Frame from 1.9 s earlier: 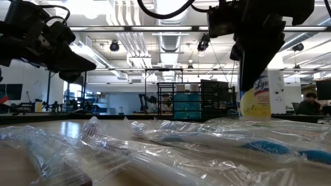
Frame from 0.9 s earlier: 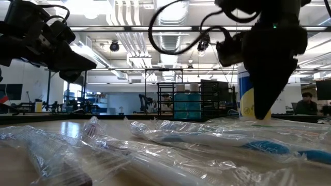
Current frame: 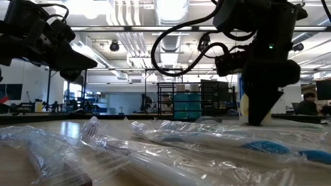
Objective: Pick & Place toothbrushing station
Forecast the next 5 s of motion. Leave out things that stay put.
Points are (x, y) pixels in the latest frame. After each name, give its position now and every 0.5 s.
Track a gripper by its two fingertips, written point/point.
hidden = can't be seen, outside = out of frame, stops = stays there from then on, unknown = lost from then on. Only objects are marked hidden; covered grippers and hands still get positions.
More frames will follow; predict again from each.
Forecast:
green wrapped toothbrush: (258, 123) (223, 60) (224, 18) (244, 6) (244, 3) (239, 1) (228, 2) (212, 27) (205, 51) (202, 68) (202, 75)
robot's left gripper: (95, 63)/(94, 62) (95, 62)/(94, 62) (95, 63)/(95, 62) (96, 63)/(95, 62) (97, 67)/(96, 67) (96, 68)/(96, 67) stops
robot's right gripper: (250, 127)/(250, 127) (215, 63)/(215, 64) outside outside outside outside outside (209, 29)/(209, 29) (199, 55)/(199, 55) (198, 70)/(198, 70) (199, 72)/(199, 72)

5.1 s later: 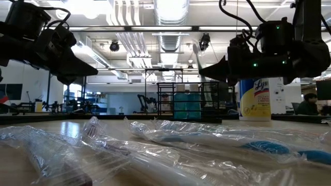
green wrapped toothbrush: (202, 76) (201, 85) (204, 90) (204, 90) (204, 90) (204, 88) (203, 85) (205, 82) (210, 82) (210, 84) (208, 86)
robot's right gripper: (199, 72)/(200, 73) (199, 74)/(200, 77) (199, 68)/(201, 72) (199, 64)/(203, 70) (190, 69)/(197, 75) (184, 77)/(189, 80) (187, 75)/(187, 75) (187, 57)/(187, 57) (202, 64)/(202, 64) (199, 70)/(200, 71) (194, 61)/(198, 65)

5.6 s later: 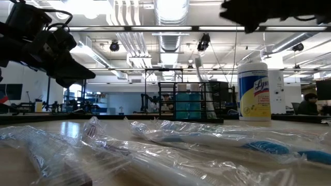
blue wrapped toothbrush: (327, 121) (327, 121) (327, 121) hidden hidden hidden hidden hidden hidden hidden (290, 20)
robot's right gripper: (222, 5)/(220, 13) outside (233, 3)/(233, 4) (281, 4)/(281, 4) outside outside outside outside outside outside (278, 15)/(278, 15)

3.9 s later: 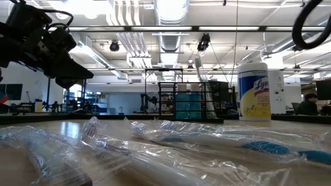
blue wrapped toothbrush: hidden hidden (290, 20) (254, 24) (210, 30) (172, 33) (160, 28) (160, 26) (160, 22) (160, 19) (159, 18)
robot's left gripper: (91, 74)/(90, 73) (91, 74)/(90, 73) (91, 74)/(90, 73) (91, 74)/(90, 73) (95, 61)/(95, 60) (112, 25)/(112, 24) (145, 19)/(144, 9) (156, 15)/(155, 3) (151, 13)/outside (151, 12)/outside (152, 8)/outside
robot's right gripper: outside outside (306, 54)/(306, 55) outside (185, 11)/(185, 11) (167, 25)/(167, 25) (157, 21)/(157, 21) (157, 21)/(157, 21) (158, 17)/(158, 17) (157, 12)/(157, 12) (156, 9)/(156, 9)

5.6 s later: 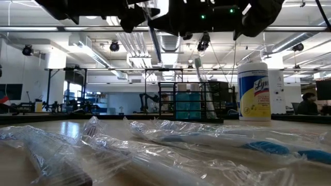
blue wrapped toothbrush: (153, 29) (155, 24) (157, 28) (158, 33) (159, 39) (163, 60) (167, 81) (165, 84) stops
robot's left gripper: (158, 11)/outside (156, 12)/outside (156, 4)/(156, 3) (146, 3)/(146, 2) (157, 22)/(157, 21) (167, 49)/(167, 48) (171, 71)/(172, 70) (171, 73)/(171, 71) (167, 53)/(167, 44) (118, 43)/(112, 33) (93, 37)/(92, 37)
robot's right gripper: (150, 24)/(150, 24) (153, 16)/(153, 16) (152, 18)/(153, 18) (175, 19)/(175, 21) (229, 9)/(229, 9) (239, 17)/(239, 17) (238, 17)/(238, 17) (238, 17)/(238, 17) (238, 17)/(238, 17) (237, 22)/(237, 22) (220, 25)/(220, 25)

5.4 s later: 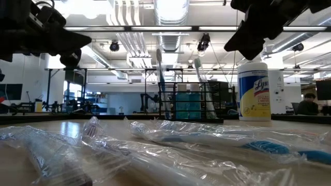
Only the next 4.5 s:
orange wrapped toothbrush: (292, 134) (292, 134) (292, 134) (295, 136) (298, 138) (296, 127) (289, 40) (254, 17) (222, 31) (207, 38)
robot's left gripper: (91, 47)/(90, 46) (91, 45)/(90, 44) (90, 46)/(89, 45) (86, 39)/(86, 39) (82, 40)/(82, 39) (81, 40)/(80, 39) (81, 40)/(80, 39) (86, 44)/(86, 43) (92, 47)/(92, 46) (93, 47)/(92, 47)
robot's right gripper: (225, 49)/(225, 49) (235, 75)/(234, 76) (276, 60)/(272, 69) outside outside outside outside (240, 18)/(240, 18) (224, 33)/(225, 34) (202, 45)/(202, 45)

